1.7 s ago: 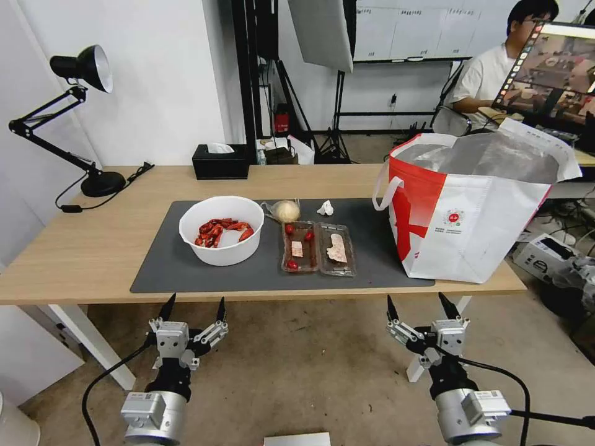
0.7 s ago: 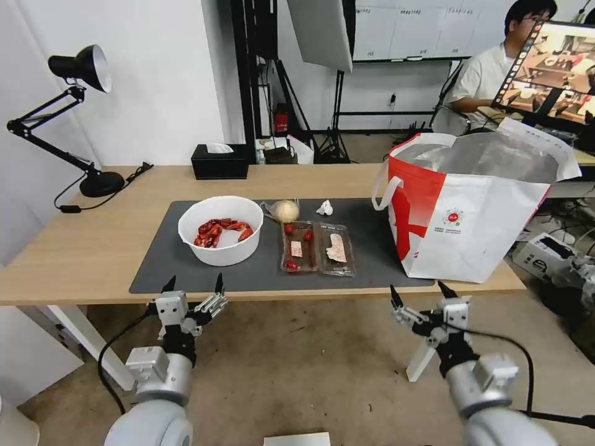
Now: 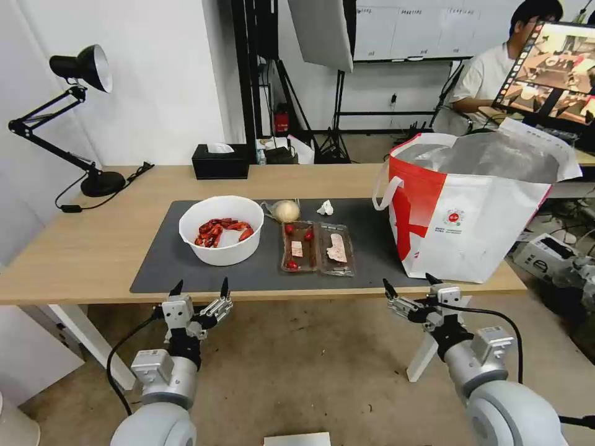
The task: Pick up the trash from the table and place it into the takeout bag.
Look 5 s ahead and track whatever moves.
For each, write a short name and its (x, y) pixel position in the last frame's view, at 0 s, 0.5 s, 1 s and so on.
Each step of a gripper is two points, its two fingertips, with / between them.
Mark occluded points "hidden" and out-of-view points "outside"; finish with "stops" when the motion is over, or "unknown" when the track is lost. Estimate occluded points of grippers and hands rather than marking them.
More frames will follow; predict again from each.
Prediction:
robot's left gripper: (181, 284)/(227, 280) (183, 284)/(229, 280) (179, 285)/(225, 283) (176, 290)/(222, 287) stops
robot's right gripper: (429, 277)/(386, 281) (387, 277)/(355, 266) (351, 283)/(341, 250) (332, 280)/(324, 247) (334, 281)/(327, 248) (337, 282)/(331, 248) (339, 280)/(333, 247) (339, 277)/(333, 243) (337, 274)/(331, 241) (341, 267)/(334, 235) (352, 248)/(341, 218)

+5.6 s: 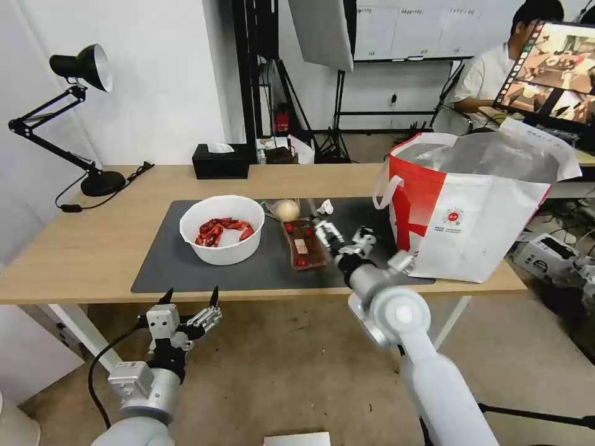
robot's left gripper: (171, 292)/(218, 288) (171, 295)/(217, 291) (167, 291)/(215, 287) (168, 287)/(215, 284) (175, 289)/(220, 285) (188, 285)/(231, 283) (206, 272)/(243, 270) (227, 264)/(255, 257) (256, 256)/(281, 246) (268, 255)/(292, 244) (277, 259)/(299, 246)
robot's right gripper: (327, 243)/(311, 217) (313, 249)/(298, 221) (320, 201)/(290, 195) (299, 202)/(280, 214) (293, 217)/(288, 220) (297, 221)/(297, 221) (300, 227)/(300, 227) (300, 226)/(300, 226) (302, 224)/(302, 224) (304, 226)/(304, 226) (304, 230)/(303, 230)

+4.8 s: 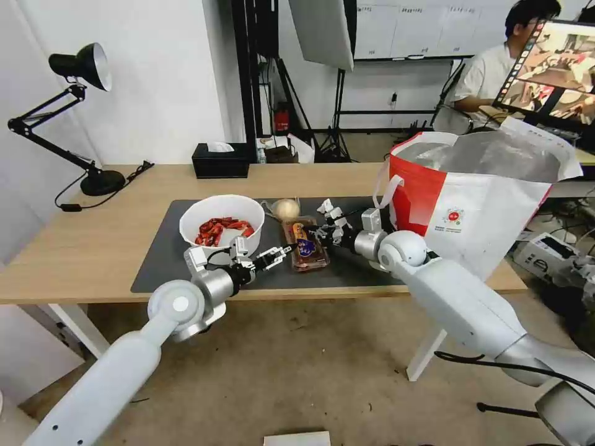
clear plastic clamshell box: (305, 243) (305, 243) (305, 243) (305, 243) (303, 239) (300, 227) (298, 181) (324, 123) (409, 92) (451, 99) (462, 109)
robot's left gripper: (274, 258)/(297, 245) (279, 263)/(303, 251) (288, 260)/(313, 248) (290, 261)/(310, 253) (294, 260)/(300, 257) (296, 249)/(296, 249) (287, 200)/(287, 200) (321, 143)/(321, 143) (397, 117)/(397, 117) (434, 126)/(434, 126) (439, 134)/(441, 136)
robot's right gripper: (304, 229)/(304, 229) (303, 230)/(303, 230) (303, 230)/(303, 230) (302, 228)/(302, 229) (301, 228)/(301, 228) (314, 209)/(313, 209) (362, 203)/(356, 206) (402, 248)/(372, 258) (416, 290)/(375, 299) (415, 298)/(375, 308) (415, 299)/(375, 309)

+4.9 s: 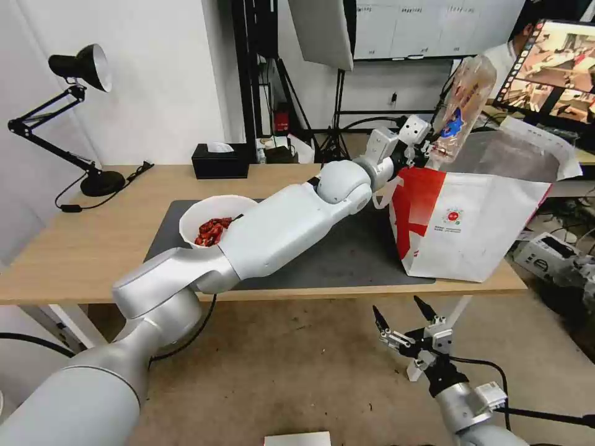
robot's left gripper: (440, 134)/(440, 134) (420, 129)/(440, 138) (370, 134)/(409, 150) (298, 167)/(333, 182) (235, 204)/(272, 215) (200, 251)/(239, 259) (186, 280)/(226, 287) (182, 286)/(223, 293) (181, 290)/(222, 298) (177, 289)/(218, 296) (175, 291)/(216, 297)
robot's right gripper: (415, 299)/(375, 308) (410, 299)/(371, 308) (410, 295)/(371, 304) (413, 285)/(373, 295) (407, 281)/(367, 290) (417, 282)/(376, 290) (423, 292)/(382, 300) (419, 295)/(378, 304) (410, 289)/(370, 299) (358, 237)/(322, 252) (334, 204)/(299, 211)

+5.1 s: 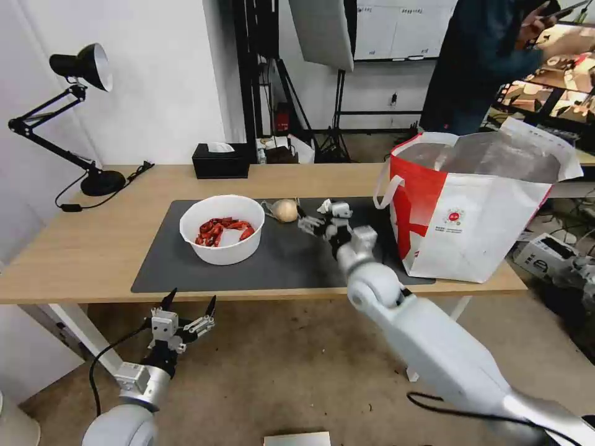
robot's right gripper: (332, 199)/(297, 204) (343, 192)/(310, 192) (351, 192)/(319, 191) (347, 195)/(315, 195) (349, 198)/(317, 198) (350, 201)/(318, 202) (346, 201)/(315, 204) (344, 203)/(313, 207) (338, 206)/(320, 208) (328, 207)/(328, 207) (333, 199)/(333, 199)

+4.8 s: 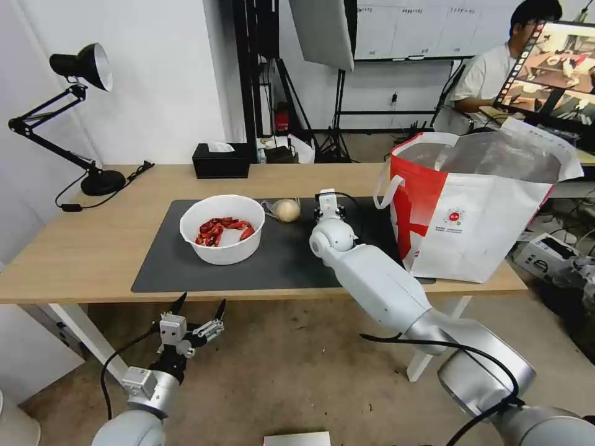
crumpled white tissue: hidden (336, 187) (337, 167) (361, 132) (434, 93) hidden hidden hidden hidden hidden hidden
robot's right gripper: (329, 203)/(329, 203) (336, 192)/(336, 192) (333, 180)/(333, 180) (363, 127)/(362, 127) (447, 105)/(447, 105) (465, 118)/(439, 121) (475, 126)/(423, 130) (472, 131)/(419, 135) (427, 136)/(380, 137) (384, 197)/(347, 205) (394, 265)/(357, 278)

